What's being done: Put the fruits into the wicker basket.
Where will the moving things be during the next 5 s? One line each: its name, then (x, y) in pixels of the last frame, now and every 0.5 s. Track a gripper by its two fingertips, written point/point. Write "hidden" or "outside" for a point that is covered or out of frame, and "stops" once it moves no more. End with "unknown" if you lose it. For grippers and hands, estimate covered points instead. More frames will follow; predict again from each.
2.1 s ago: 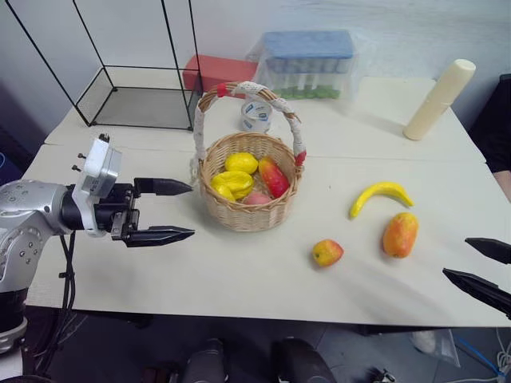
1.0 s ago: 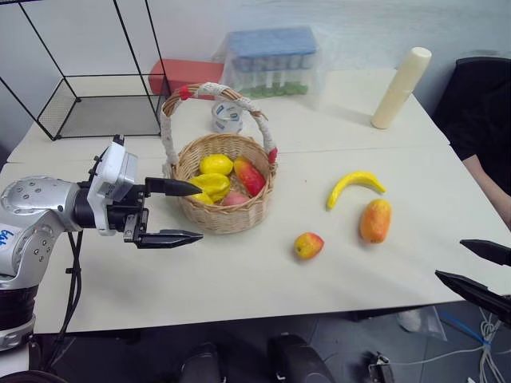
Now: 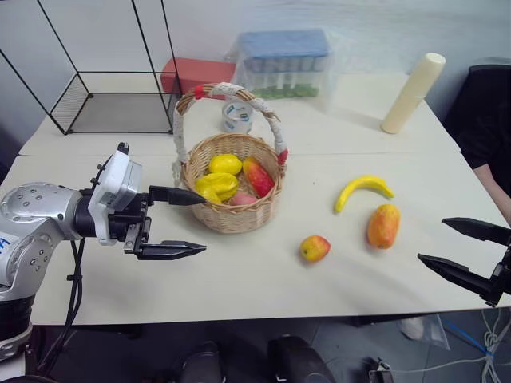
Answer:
small red-yellow apple: (315, 248) (321, 250) (318, 248) (297, 232) (242, 165) (242, 175) (242, 175) (244, 175) (240, 175) stops
orange papaya: (383, 226) (390, 229) (390, 225) (386, 223) (382, 223) (385, 223) (386, 223) (381, 220) (347, 203) (286, 184) (241, 184)
left gripper: (207, 201)/(207, 247) (232, 218)/(224, 269) (234, 221)/(225, 270) (224, 206)/(223, 252) (202, 189)/(213, 229) (221, 188)/(229, 232) (249, 191)/(251, 238) (250, 192)/(253, 239) (237, 187)/(243, 231) (223, 181)/(231, 224) (218, 173)/(228, 216)
right gripper: (442, 220)/(418, 255) (339, 227)/(332, 274) (314, 231)/(314, 268) (296, 220)/(294, 246) (251, 154)/(238, 184) (297, 168)/(278, 202) (400, 202)/(369, 215) (389, 211)/(366, 220) (352, 194)/(329, 212) (314, 172)/(292, 194) (309, 166)/(285, 189)

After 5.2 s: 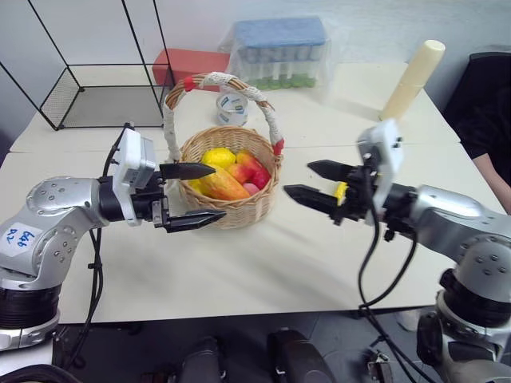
small red-yellow apple: (239, 173) (238, 174) (236, 173) (236, 173) (239, 174) (240, 173) (236, 173) (240, 171) (333, 168) (407, 174) (419, 181)
orange papaya: (223, 184) (222, 184) (220, 184) (220, 184) (224, 183) (225, 183) (221, 183) (225, 179) (317, 172) (388, 172) (398, 175)
yellow banana: (363, 180) (361, 179) (359, 178) (330, 202) (265, 180) (242, 162) (246, 170) (251, 168) (348, 166) (424, 173) (436, 180)
wicker basket: (228, 166) (227, 166) (225, 166) (225, 166) (229, 166) (230, 166) (225, 166) (230, 163) (331, 159) (408, 163) (418, 168)
left gripper: (216, 170)/(227, 213) (238, 170)/(245, 217) (253, 169)/(259, 219) (229, 164)/(238, 208) (207, 163)/(221, 203) (202, 163)/(217, 203) (212, 156)/(226, 197) (215, 153)/(228, 194) (221, 150)/(234, 189) (229, 149)/(240, 188) (234, 148)/(244, 187)
right gripper: (307, 164)/(283, 188) (344, 167)/(319, 180) (354, 170)/(331, 177) (330, 201)/(315, 212) (271, 183)/(257, 198) (250, 158)/(234, 181) (299, 120)/(275, 141) (291, 136)/(274, 145) (391, 147)/(377, 151) (480, 162)/(457, 170) (509, 166)/(484, 177)

